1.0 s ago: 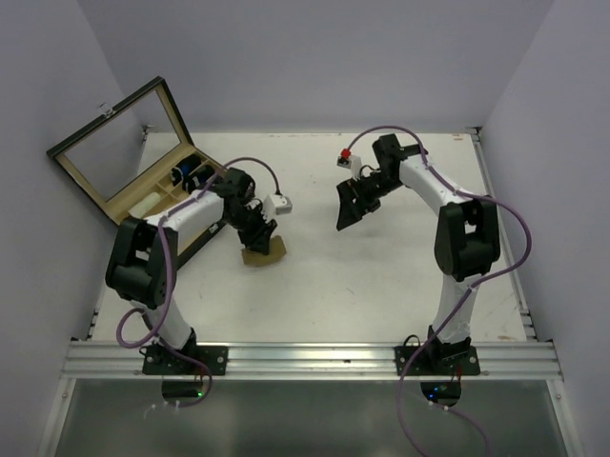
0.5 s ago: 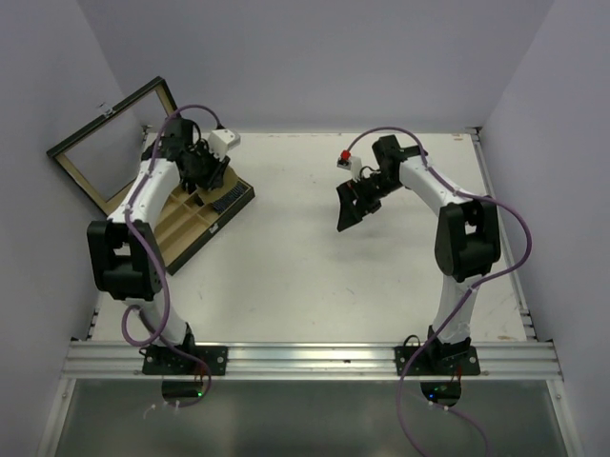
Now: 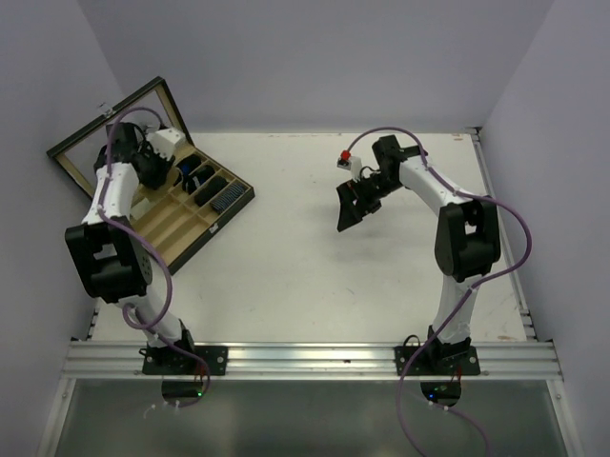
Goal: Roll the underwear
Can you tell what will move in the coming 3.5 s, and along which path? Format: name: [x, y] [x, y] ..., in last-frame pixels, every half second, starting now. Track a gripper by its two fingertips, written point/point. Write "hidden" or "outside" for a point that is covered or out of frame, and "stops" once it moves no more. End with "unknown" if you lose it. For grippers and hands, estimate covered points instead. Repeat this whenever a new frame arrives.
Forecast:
rolled tan underwear: [157, 187] [157, 202] [157, 212] stops
robot's left gripper: [157, 177]/[164, 181] [151, 200]/[158, 205] [154, 205]/[160, 211] [157, 212]/[163, 218] [162, 213]/[167, 217] [161, 211]/[169, 218] [158, 204]/[170, 214] [138, 132]/[164, 156]

